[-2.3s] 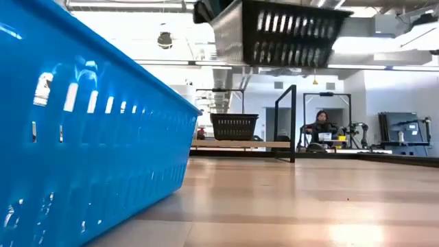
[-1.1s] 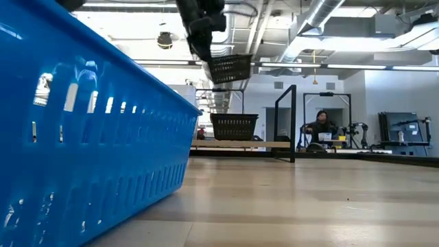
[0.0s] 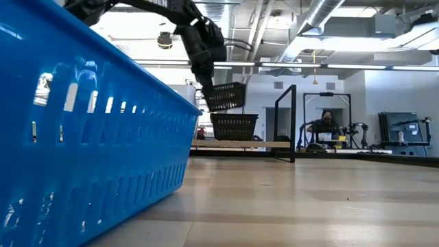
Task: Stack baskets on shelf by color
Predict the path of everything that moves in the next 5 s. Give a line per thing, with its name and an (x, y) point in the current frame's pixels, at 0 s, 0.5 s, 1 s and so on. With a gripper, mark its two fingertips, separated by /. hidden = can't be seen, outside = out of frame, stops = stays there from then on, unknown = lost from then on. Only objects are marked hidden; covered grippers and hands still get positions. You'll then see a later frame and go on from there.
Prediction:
black slotted basket: (224, 97) (226, 103) (229, 106) (232, 115) (233, 119) (233, 121) stops
left gripper: (208, 95)/(211, 93) (211, 97)/(214, 96) (213, 100)/(217, 98) (215, 109)/(219, 108) (212, 105)/(217, 105) (201, 72)/(205, 71) (190, 39)/(193, 38) (185, 29)/(188, 28) (181, 19)/(183, 18) (178, 13)/(180, 12) (178, 13)/(180, 12)
right gripper: outside (290, 16)/(292, 17) (289, 21)/(291, 22) (292, 19)/(294, 20) (290, 19)/(292, 21) (281, 17)/(283, 18) (272, 15)/(274, 16) (262, 43)/(264, 44) (252, 71)/(254, 72) (248, 94)/(251, 96) (250, 106)/(252, 108)

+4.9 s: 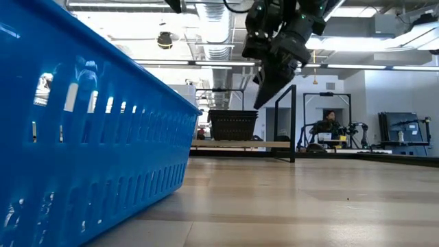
right gripper: (254, 108)/(257, 109) (241, 105)/(244, 107) (234, 110)/(237, 112) (227, 113)/(230, 114) (218, 110)/(221, 111) (228, 100)/(231, 102) (243, 105)/(246, 106) (252, 111)/(254, 112) (251, 113)/(254, 114) stops

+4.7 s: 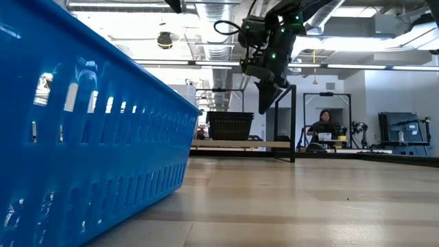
black slotted basket: (230, 126) (230, 126) (230, 126) (230, 126) (219, 126) stops
black slotted basket: (230, 127) (230, 127) (230, 127) (230, 127) (219, 127) stops
left gripper: (178, 13)/(180, 12) (178, 13)/(180, 12) (178, 13)/(180, 12) (178, 13)/(180, 12) (178, 13)/(180, 12) (174, 26)/(177, 26) (159, 61)/(165, 63) (137, 98)/(147, 102) (130, 110)/(150, 115) (123, 122)/(148, 126) (127, 126)/(147, 129)
right gripper: (259, 113)/(262, 115) (250, 113)/(253, 114) (254, 113)/(257, 115) (251, 116)/(254, 117) (250, 119)/(252, 120) (255, 75)/(258, 76) (272, 27)/(275, 29) (290, 13)/(292, 15) stops

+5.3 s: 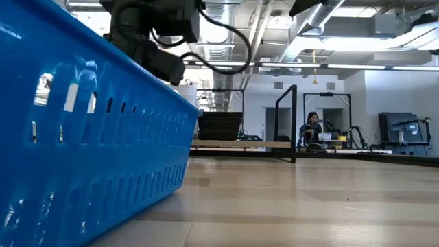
blue slotted basket: hidden hidden hidden (227, 67) (244, 63) (259, 84) (259, 106) (258, 112) (267, 126) (271, 130) (271, 130)
left gripper: (122, 130)/(134, 132) (136, 132)/(140, 132) (163, 111)/(167, 112) (213, 67)/(216, 66) (247, 47)/(250, 45) (263, 71)/(266, 69) (264, 95)/(267, 93) (263, 100)/(267, 99) (258, 103)/(262, 102) (256, 86)/(261, 85) (212, 53)/(215, 52)
right gripper: (289, 15)/(291, 17) (288, 14)/(290, 16) (287, 13)/(289, 14) (287, 13)/(289, 14) (287, 13)/(289, 14) (288, 15)/(290, 16) (290, 17)/(292, 18) (291, 17)/(293, 19) (291, 17)/(293, 19) (291, 18)/(293, 19) (311, 50)/(314, 52)

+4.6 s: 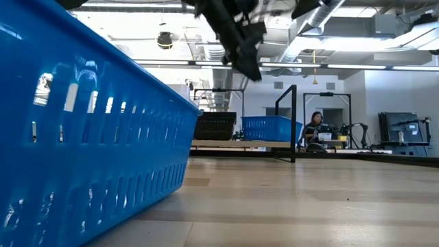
left gripper: (256, 82)/(261, 80) (200, 46)/(203, 45) (187, 38)/(189, 38) (184, 37)/(186, 36) stops
right gripper: (291, 18)/(294, 19) (315, 58)/(319, 60) (314, 84)/(318, 86) (307, 107)/(311, 108) (300, 129)/(303, 131) (299, 134)/(302, 135) (300, 134)/(303, 136) (305, 138)/(309, 140) (306, 137)/(318, 138) (301, 127)/(328, 130) (300, 124)/(328, 127)

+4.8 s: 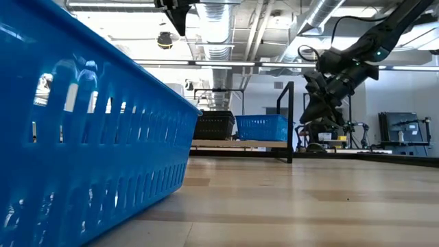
blue slotted basket: (263, 128) (268, 123) (271, 121) (264, 128) (263, 128) stops
left gripper: (182, 36)/(185, 36) (182, 36)/(185, 36) (182, 36)/(185, 36) (182, 36)/(185, 36) (182, 36)/(185, 36) (182, 36)/(185, 36) (183, 37)/(186, 36) (184, 37)/(187, 36) (182, 35)/(185, 34) (147, 33)/(150, 32) (86, 62)/(91, 62)
right gripper: (300, 122)/(328, 126) (301, 126)/(327, 129) (300, 126)/(326, 129) (296, 113)/(330, 115) (295, 120)/(327, 122) (290, 126)/(321, 130) (295, 119)/(327, 121) (301, 111)/(334, 112) (309, 95)/(344, 96) (323, 56)/(361, 65) (322, 38)/(359, 57)

